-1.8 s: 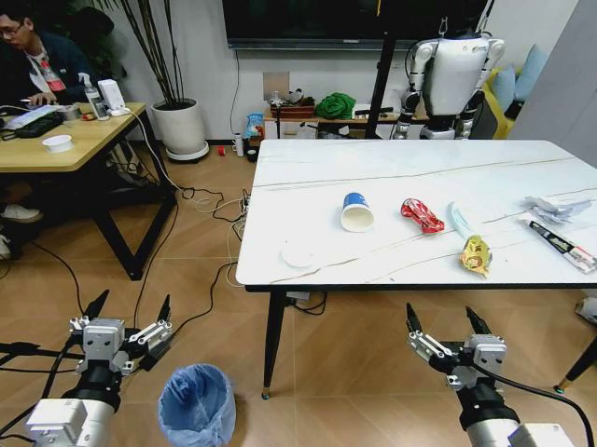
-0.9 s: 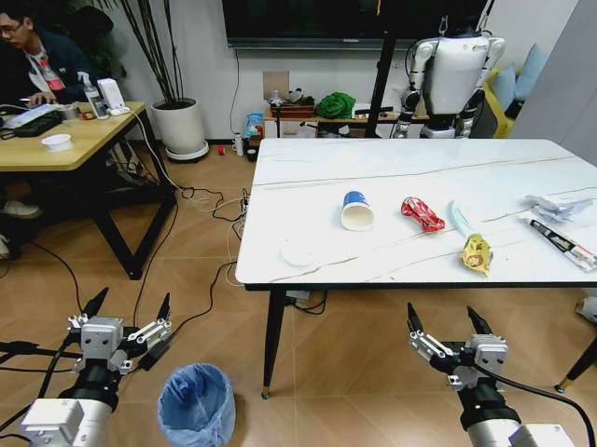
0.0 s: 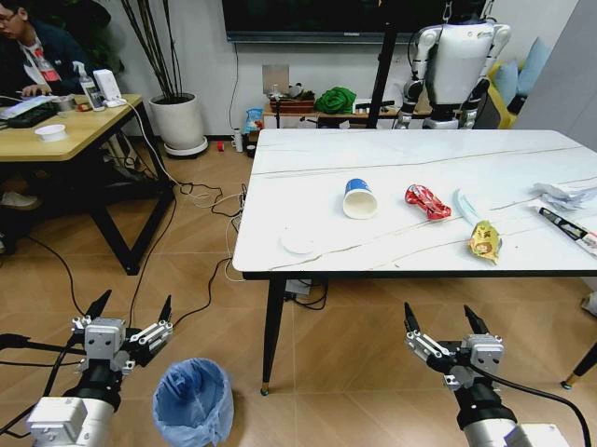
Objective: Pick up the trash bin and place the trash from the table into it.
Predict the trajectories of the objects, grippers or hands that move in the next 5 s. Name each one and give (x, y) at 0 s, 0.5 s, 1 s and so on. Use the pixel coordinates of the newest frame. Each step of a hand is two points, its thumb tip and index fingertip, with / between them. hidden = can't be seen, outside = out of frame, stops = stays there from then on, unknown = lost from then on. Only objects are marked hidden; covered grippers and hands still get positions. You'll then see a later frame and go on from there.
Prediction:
trash bin with blue liner: (193, 403) (191, 401) (189, 400) (187, 398) (185, 396) (183, 394) (181, 391) (178, 387) (176, 385) (173, 383) (171, 380)
white plastic cup lid: (298, 240) (298, 232) (299, 224) (299, 216) (300, 208) (300, 200) (301, 191) (301, 180) (301, 170) (302, 159) (302, 147)
blue paper cup: (359, 199) (361, 192) (363, 184) (364, 176) (366, 168) (368, 160) (369, 152) (372, 141) (374, 132) (376, 121) (379, 110)
person's hand: (27, 90)/(20, 94) (25, 85)/(18, 89) (23, 80)/(16, 85) (20, 75)/(13, 80) (15, 71)/(8, 75) (9, 65)/(3, 70) (8, 61)/(2, 65) (7, 55)/(1, 59) (6, 50)/(0, 53) outside outside

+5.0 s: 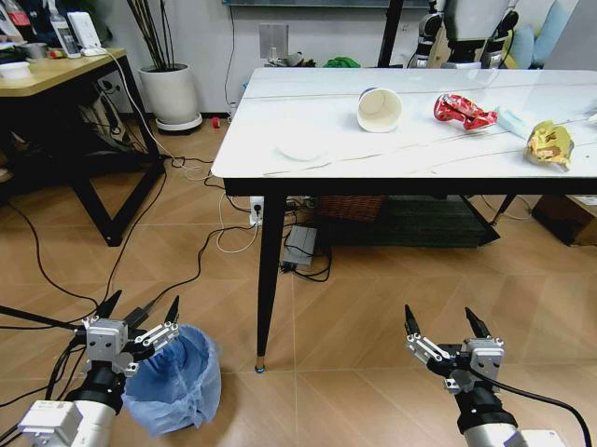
white plastic cup lid: (302, 147) (303, 135) (303, 126) stops
blue paper cup: (379, 110) (382, 98) (384, 89) stops
robot's left gripper: (145, 303) (145, 304) (142, 305) (118, 307) (104, 329) (103, 341) (105, 350) (125, 360) (126, 365) (130, 365) (132, 364)
robot's right gripper: (440, 316) (439, 317) (439, 317) (435, 318) (434, 322) stops

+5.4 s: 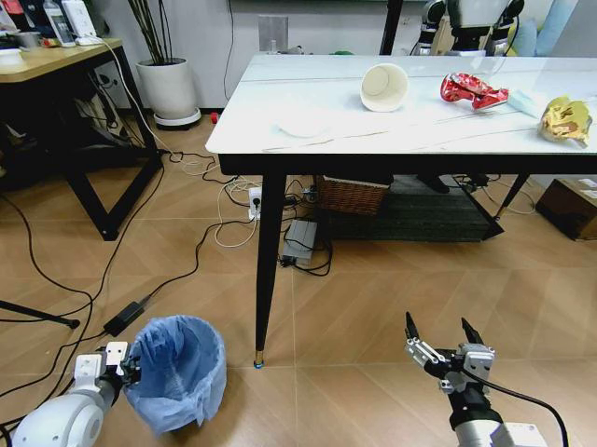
trash bin with blue liner: (174, 373) (175, 365) (173, 357) (169, 350) (168, 349) (170, 348) (172, 348) (177, 349) (178, 351) (179, 353) (182, 359)
white plastic cup lid: (304, 125) (304, 125) (304, 125) (304, 127) (303, 139) (302, 151) (302, 163) (301, 174) (301, 184) (301, 193) (300, 203)
blue paper cup: (384, 88) (384, 88) (384, 88) (384, 90) (381, 100) (378, 113) (375, 124) (373, 135) (371, 144) (369, 154) (367, 162)
person's hand: outside outside outside outside outside outside (6, 45)/(0, 48) (7, 51)/(0, 54) (9, 57)/(2, 60) (10, 63)/(3, 66) (12, 68)/(5, 72)
robot's left gripper: (135, 361) (131, 352) (127, 345) (116, 343) (116, 341) (117, 340) (119, 342) (123, 344) (123, 350) stops

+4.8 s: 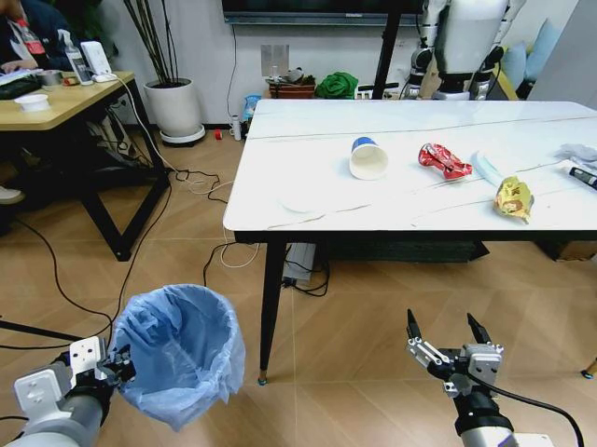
trash bin with blue liner: (179, 355) (185, 366) (220, 381) (224, 393) (226, 393) (229, 391) (232, 389) (235, 387) (237, 385) (237, 382) (225, 379)
white plastic cup lid: (300, 199) (300, 208) (300, 216) (299, 224) (299, 231) (299, 238) (299, 245) (299, 251) (299, 257) (298, 262) (298, 262)
blue paper cup: (368, 159) (366, 167) (364, 175) (362, 183) (361, 190) (360, 197) (358, 204) (357, 210) (356, 216) stops
person's hand: (11, 66)/(4, 70) (14, 71)/(7, 75) (18, 76)/(11, 82) (20, 80)/(14, 86) (19, 70)/(12, 72) (16, 56)/(9, 54) (14, 43)/(6, 35) (18, 61)/(11, 59) (22, 80)/(16, 83) (26, 96)/(22, 103) (33, 102)/(27, 108)
robot's left gripper: (124, 351) (129, 362) (165, 376) (171, 393) (174, 394) (179, 386) (179, 387) (179, 386) (181, 386) (186, 380) (177, 377)
robot's right gripper: (441, 321) (441, 322) (439, 322) (437, 325) (434, 326) (433, 326) (433, 326) (433, 325) (434, 324) (437, 322) (435, 291)

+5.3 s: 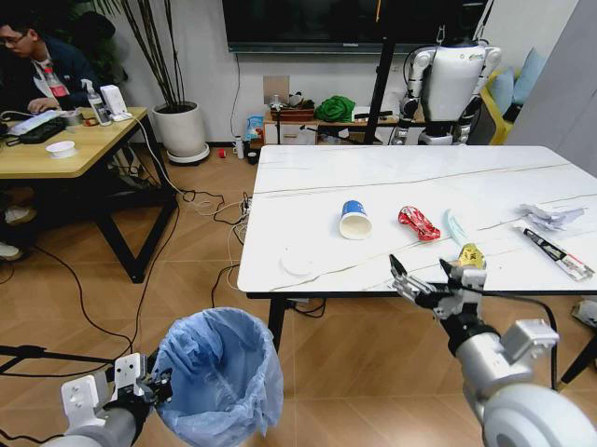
trash bin with blue liner: (218, 377) (232, 386) (246, 392) (252, 390) (251, 390) (251, 389) (251, 388) stops
robot's left gripper: (166, 375) (182, 380) (197, 383) (199, 383) (199, 384) (199, 383) (199, 381) (199, 379) stops
robot's right gripper: (421, 266) (402, 257) (358, 238) (321, 248) (315, 256) (315, 258) (315, 261) (316, 262) (319, 255) (319, 257) (321, 261)

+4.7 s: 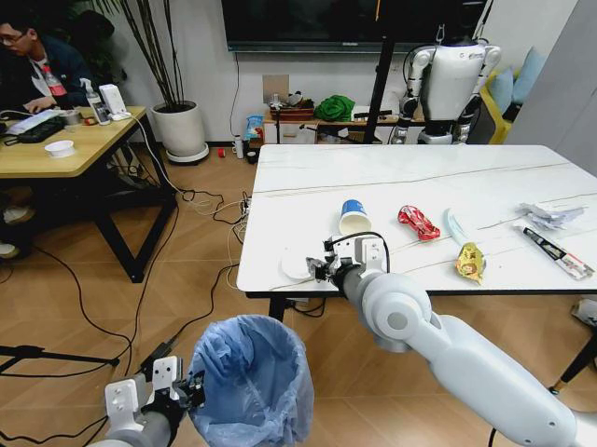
trash bin with blue liner: (250, 385) (250, 383) (247, 378) (243, 374) (247, 379) (252, 382) (255, 384) stops
white plastic cup lid: (299, 265) (299, 265) (294, 262) (289, 258) (264, 295) (265, 340) (266, 367) (267, 380) (268, 393) stops
robot's right gripper: (320, 261) (319, 263) (319, 264) (310, 251) (262, 301) (272, 344) (294, 332) (370, 212) (380, 223) (373, 220) (370, 221)

